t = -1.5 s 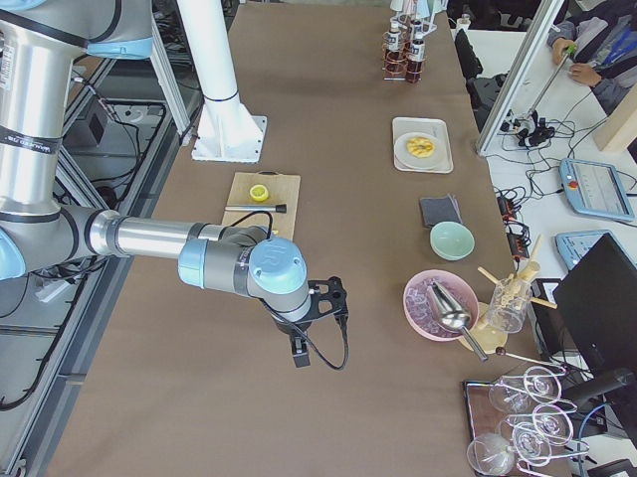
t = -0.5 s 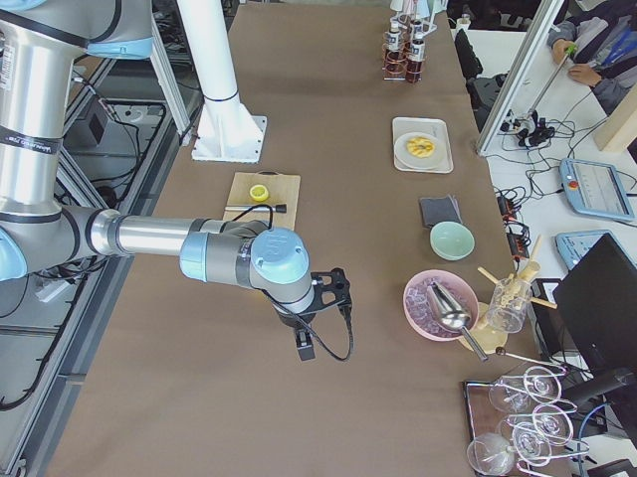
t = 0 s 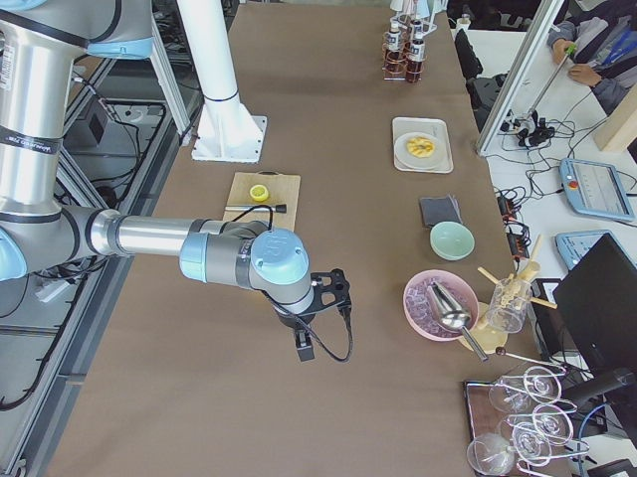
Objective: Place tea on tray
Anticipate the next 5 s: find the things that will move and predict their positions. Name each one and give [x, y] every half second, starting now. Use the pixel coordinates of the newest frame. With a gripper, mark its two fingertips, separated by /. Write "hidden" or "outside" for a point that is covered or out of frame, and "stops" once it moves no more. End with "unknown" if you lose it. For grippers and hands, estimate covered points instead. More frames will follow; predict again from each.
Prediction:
robot's left gripper: outside outside outside outside outside outside outside outside/[372, 6] [384, 14]/[383, 22] [393, 21]/[391, 30] [396, 25]/[394, 33]
robot's right gripper: [302, 314]/[309, 352] [302, 315]/[309, 353] [304, 317]/[312, 354] [312, 313]/[322, 349] [313, 307]/[323, 342] [312, 306]/[322, 341] [312, 299]/[322, 334] [308, 298]/[318, 334] [310, 296]/[319, 331] [312, 293]/[322, 327] [314, 290]/[323, 325]

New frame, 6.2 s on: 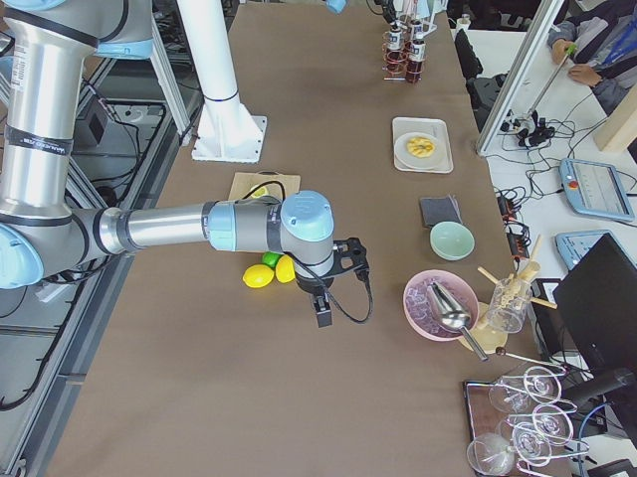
dark tea bottle with white cap: [394, 49] [397, 32] [399, 18] [390, 32] [377, 55] [360, 86] [343, 115] [344, 117] stops
robot's left gripper: [398, 23]/[398, 27] [403, 5]/[403, 8] outside outside [380, 35]/[379, 39] [352, 77]/[351, 82] [346, 93]/[345, 98] [347, 98]/[346, 103] [349, 93]/[345, 104] [365, 73]/[361, 86] [383, 46]/[378, 57]
robot's right gripper: [315, 287]/[323, 321] [314, 287]/[323, 321] [314, 286]/[322, 320] [318, 281]/[326, 315] [321, 277]/[330, 310] [321, 278]/[329, 310] [319, 278]/[327, 311] [319, 277]/[327, 310] [331, 262]/[339, 294] [350, 186]/[354, 214] [346, 124]/[344, 148]

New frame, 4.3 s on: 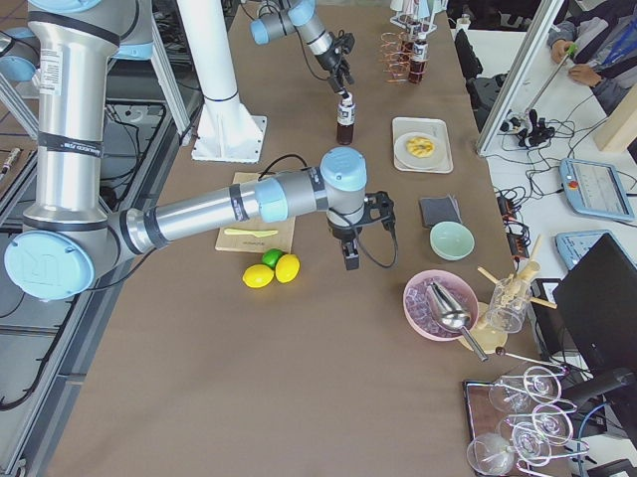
dark tea bottle with white cap: [345, 120] [345, 120] [345, 120] [345, 120] [345, 120] [345, 120] [346, 120] [348, 119] [350, 118] [374, 106] [412, 97]
metal reacher stick with green handle: [545, 88] [545, 88] [545, 88] [546, 88] [547, 88] [553, 83] [554, 80] [550, 79] [547, 78] [556, 73] [553, 72]
robot's left gripper: [356, 82]/[352, 95] [377, 56]/[372, 68] [389, 31]/[383, 41] [381, 7]/[375, 16] outside outside outside outside outside outside outside
robot's right gripper: [347, 219]/[353, 249] [349, 146]/[349, 172] [340, 99]/[335, 120] [336, 76]/[333, 92] [349, 77]/[349, 91] [363, 87]/[365, 100] [351, 92]/[353, 104] [347, 96]/[349, 105] [354, 94]/[356, 99] [389, 77]/[390, 83] [417, 74]/[419, 80]

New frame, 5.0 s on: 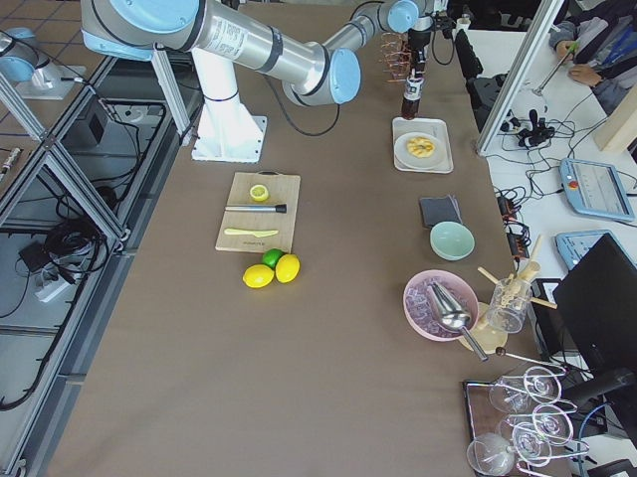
dark tea bottle with white cap: [411, 96] [421, 104] [422, 107] stops
robot's right gripper: [417, 74]/[418, 79] [425, 83]/[427, 88] [423, 87]/[424, 93] [421, 79]/[425, 92] [420, 81]/[428, 96] [426, 121]/[439, 137] [443, 201]/[465, 221] [405, 255]/[426, 280] [369, 298]/[387, 329] [343, 331]/[353, 370] [345, 322]/[356, 361]

